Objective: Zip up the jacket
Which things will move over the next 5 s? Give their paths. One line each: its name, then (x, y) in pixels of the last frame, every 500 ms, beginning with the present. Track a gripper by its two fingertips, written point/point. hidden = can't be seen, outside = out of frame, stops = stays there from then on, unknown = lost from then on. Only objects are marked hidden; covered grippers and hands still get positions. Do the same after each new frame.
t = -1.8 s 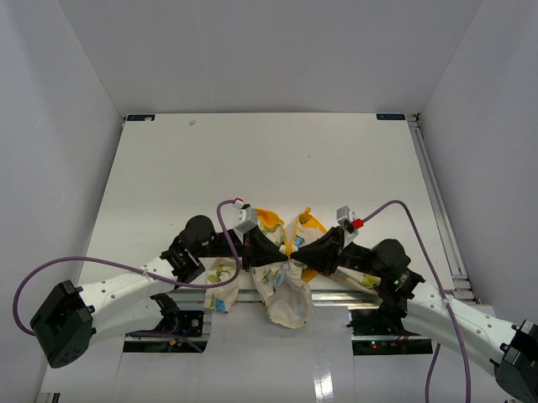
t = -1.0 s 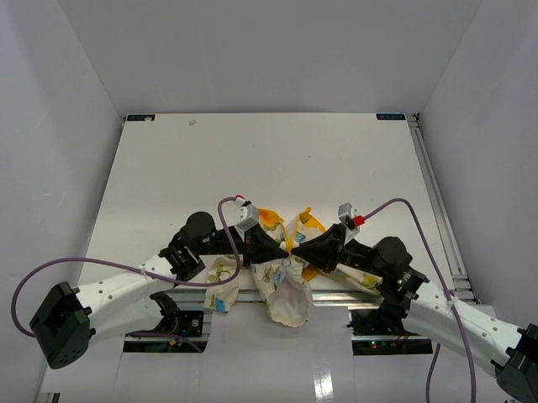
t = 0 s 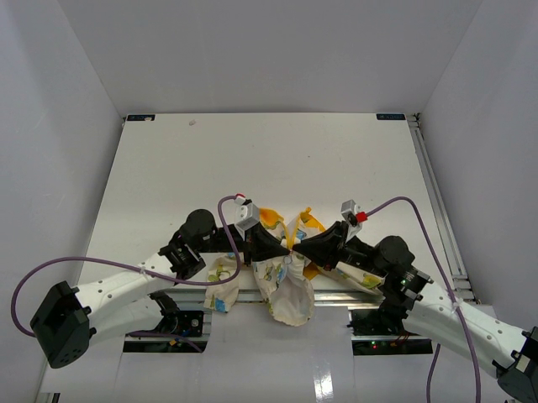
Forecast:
robot's right gripper: (294, 243)/(294, 243) (293, 240)/(293, 240) (295, 238)/(295, 238) (292, 235)/(292, 235) (291, 233)/(291, 233) (290, 239)/(294, 235) (302, 235)/(313, 228) (291, 236)/(303, 224) (287, 284)/(295, 270) (293, 282)/(301, 267) (290, 273)/(298, 259)

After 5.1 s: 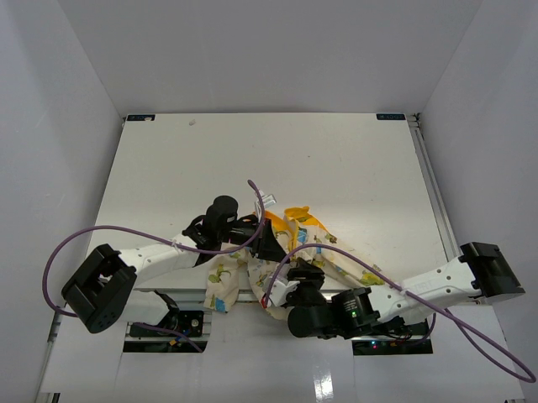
robot's right gripper: (290, 272)/(297, 259) (292, 262)/(296, 256) (291, 257)/(295, 252) (290, 256)/(295, 249) (289, 254)/(295, 246) (289, 255)/(296, 245) (281, 258)/(288, 247) (285, 253)/(294, 243) (288, 260)/(294, 250) (285, 263)/(291, 252) (290, 256)/(291, 254)

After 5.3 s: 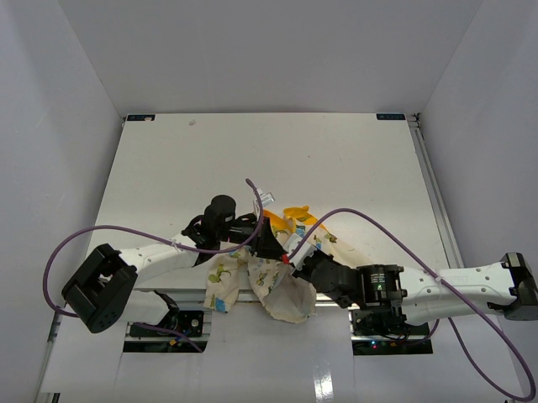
cream patterned jacket with yellow top: (289, 265) (289, 265) (289, 265) (289, 262) (288, 258) (290, 230) (288, 211) (288, 205) (290, 201) stops
robot's left gripper: (289, 258)/(289, 258) (289, 259)/(289, 259) (289, 258)/(289, 258) (290, 248)/(290, 248) (278, 241)/(278, 241) (261, 235)/(261, 235) (252, 225)/(252, 225) (257, 237)/(265, 238) (249, 220)/(270, 223) (222, 200)/(242, 194) (219, 206)/(235, 199)
robot's right gripper: (295, 250)/(296, 248) (295, 249)/(295, 249) (290, 239)/(290, 239) (292, 214)/(292, 214) (286, 199)/(286, 199) (303, 167)/(303, 167) (294, 138)/(294, 138) (302, 138)/(302, 138) (303, 133)/(324, 124) (324, 225)/(347, 223) (328, 225)/(351, 226)

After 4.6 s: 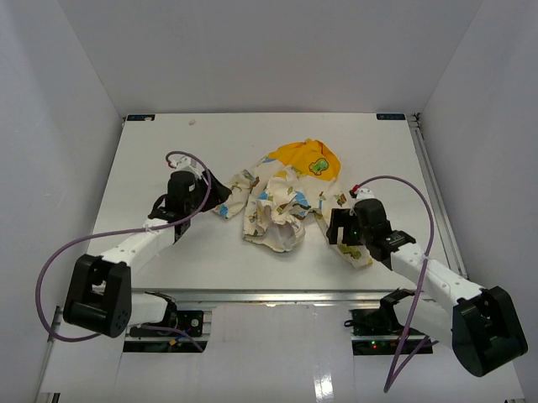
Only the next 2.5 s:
cream patterned jacket with yellow top: (291, 200) (292, 199) (290, 194) (293, 189) stops
robot's left gripper: (216, 197)/(231, 191) (223, 201)/(233, 197) (191, 192)/(191, 192) (169, 171)/(178, 162) (228, 175)/(250, 174) (245, 200)/(265, 209)
robot's right gripper: (327, 232)/(350, 232) (329, 227)/(351, 228) (359, 205)/(360, 205) (348, 160)/(369, 159) (342, 167)/(370, 167) (347, 204)/(373, 198)

